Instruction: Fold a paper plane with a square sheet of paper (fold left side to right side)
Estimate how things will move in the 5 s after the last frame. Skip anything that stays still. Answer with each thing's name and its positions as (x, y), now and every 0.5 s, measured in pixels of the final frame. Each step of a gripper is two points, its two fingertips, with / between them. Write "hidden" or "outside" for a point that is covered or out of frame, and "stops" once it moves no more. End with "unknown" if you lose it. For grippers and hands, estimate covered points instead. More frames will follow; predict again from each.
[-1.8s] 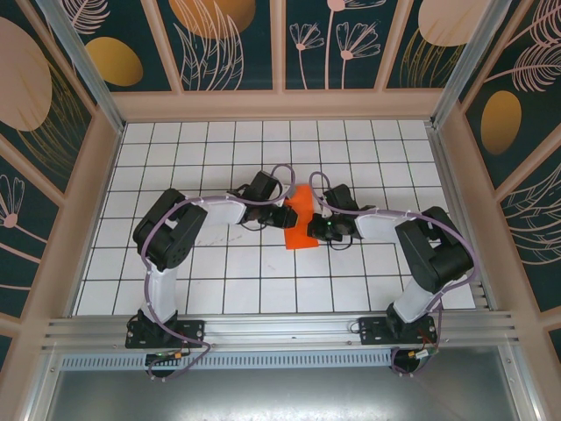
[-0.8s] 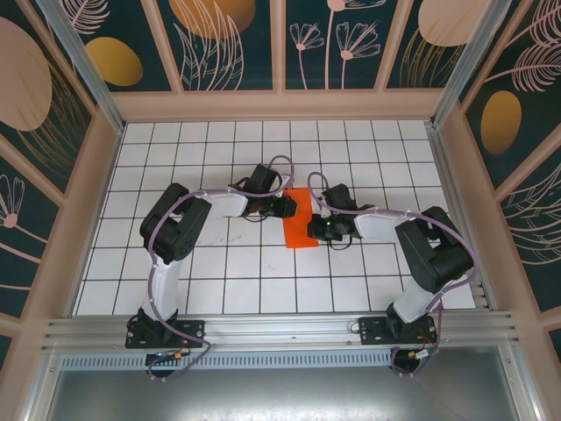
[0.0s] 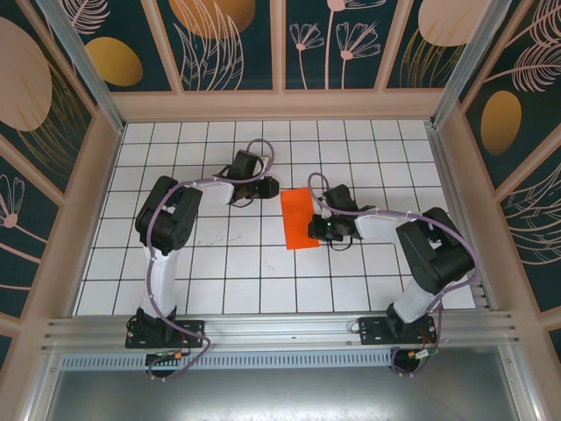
robot's left gripper: (273, 189)/(277, 189) (289, 193)/(292, 193) (291, 196)/(294, 196) (283, 189)/(287, 189) (274, 180)/(279, 179) (287, 207)/(291, 206) (286, 214)/(290, 214) (286, 214)/(289, 214) (286, 214)/(289, 214) (279, 209)/(288, 209) (289, 227)/(303, 236)
robot's right gripper: (311, 233)/(311, 233) (311, 233)/(311, 233) (310, 234)/(311, 234) (311, 235)/(311, 235) (309, 239)/(311, 239) (323, 210)/(335, 214) (323, 215)/(339, 221) (314, 221)/(326, 228) (309, 230)/(320, 238) (304, 222)/(313, 229) (301, 206)/(309, 213)

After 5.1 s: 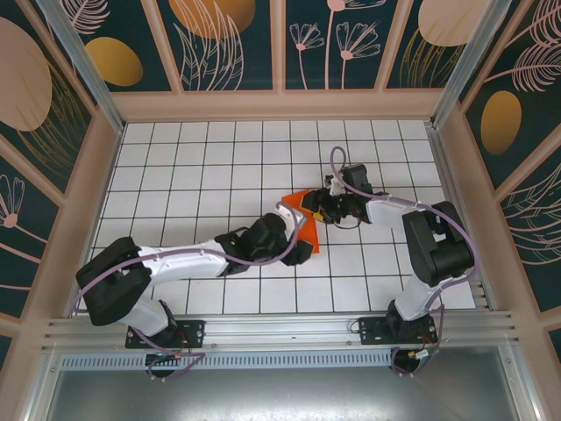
robot's left gripper: (294, 235)/(310, 245) (297, 236)/(322, 252) (297, 235)/(318, 251) (303, 239)/(312, 245) (310, 239)/(310, 240) (307, 236)/(308, 236) (302, 234)/(303, 234) (300, 233)/(300, 233) (290, 230)/(291, 230) stops
robot's right gripper: (300, 206)/(309, 213) (300, 207)/(308, 214) (300, 207)/(308, 214) (300, 207)/(308, 214) (302, 205)/(311, 212) (319, 189)/(331, 196) (320, 232)/(320, 233) (316, 243)/(317, 243) stops

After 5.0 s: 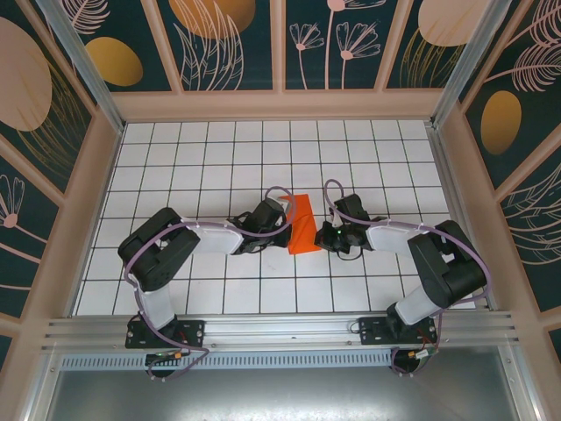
robot's left gripper: (288, 232)/(288, 232) (289, 230)/(289, 230) (289, 230)/(290, 231) (289, 230)/(290, 230) (289, 230)/(290, 231) (289, 230)/(290, 231) (289, 230)/(290, 231) (289, 230)/(290, 231) (285, 219)/(292, 221) (299, 237)/(303, 238) (295, 245)/(300, 246)
robot's right gripper: (316, 243)/(317, 243) (316, 243)/(316, 243) (315, 242)/(316, 243) (315, 242)/(316, 242) (311, 220)/(311, 220) (298, 223)/(299, 223) (301, 226)/(301, 226) stops

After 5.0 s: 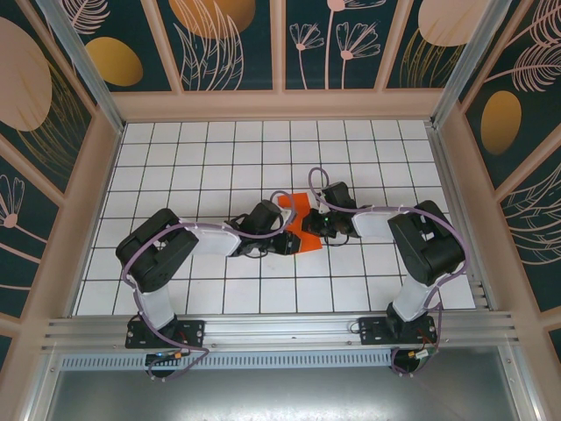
robot's right gripper: (303, 227)/(304, 227) (303, 227)/(304, 227) (303, 225)/(304, 225) (298, 236)/(298, 236) (301, 233)/(301, 233) (312, 220)/(313, 220) (315, 211)/(315, 211) (299, 235)/(299, 235) (303, 226)/(303, 226) (308, 220)/(308, 220) (312, 212)/(313, 212)

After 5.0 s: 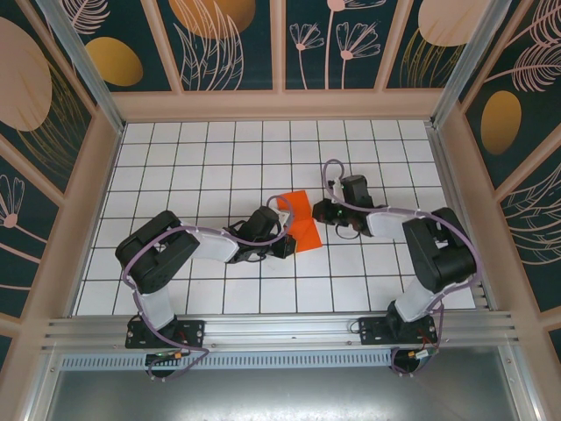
robot's left gripper: (293, 246)/(294, 246) (290, 246)/(291, 247) (296, 247)/(297, 247) (293, 250)/(294, 250) (285, 255)/(285, 255) (298, 239)/(298, 239) (296, 242)/(296, 242) (284, 254)/(285, 254) (268, 227)/(279, 228) (283, 222)/(292, 221) (285, 221)/(285, 221)
robot's right gripper: (313, 212)/(313, 212) (301, 226)/(301, 226) (301, 226)/(301, 226) (301, 226)/(301, 226) (301, 226)/(301, 226) (301, 226)/(301, 226) (300, 226)/(301, 226) (300, 226)/(300, 227) (301, 211)/(310, 213) (318, 215)/(333, 221) (305, 219)/(319, 225)

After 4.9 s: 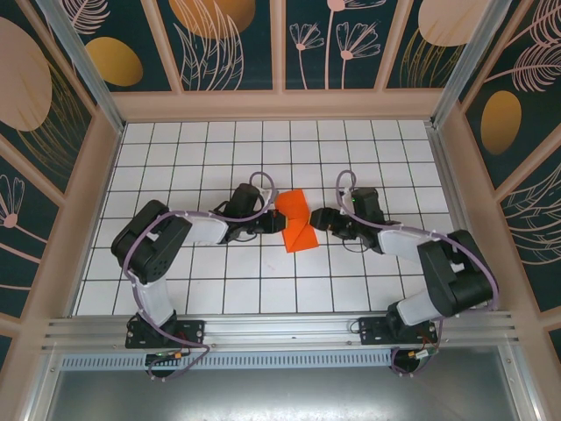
orange paper: (296, 220) (294, 218) (297, 210) (309, 149) (294, 149) (290, 151) (289, 155) (269, 186) (251, 216) (266, 219) (277, 220)
robot's left gripper: (286, 222)/(287, 222) (282, 219)/(283, 219) (261, 207)/(278, 206) (267, 173)/(279, 175) (285, 167)/(288, 173) (288, 169)/(289, 171) (285, 175)/(286, 175) (268, 207)/(269, 207) (250, 230)/(251, 230) (270, 236)/(272, 237) (282, 227)/(296, 232)
robot's right gripper: (310, 219)/(324, 225) (293, 218)/(303, 222) (297, 214)/(297, 214) (313, 160)/(314, 160) (301, 159)/(301, 159) (297, 162)/(297, 162) (310, 161)/(316, 159) (364, 168)/(384, 174) (377, 176)/(398, 183) (374, 180)/(395, 188) (365, 193)/(385, 200)

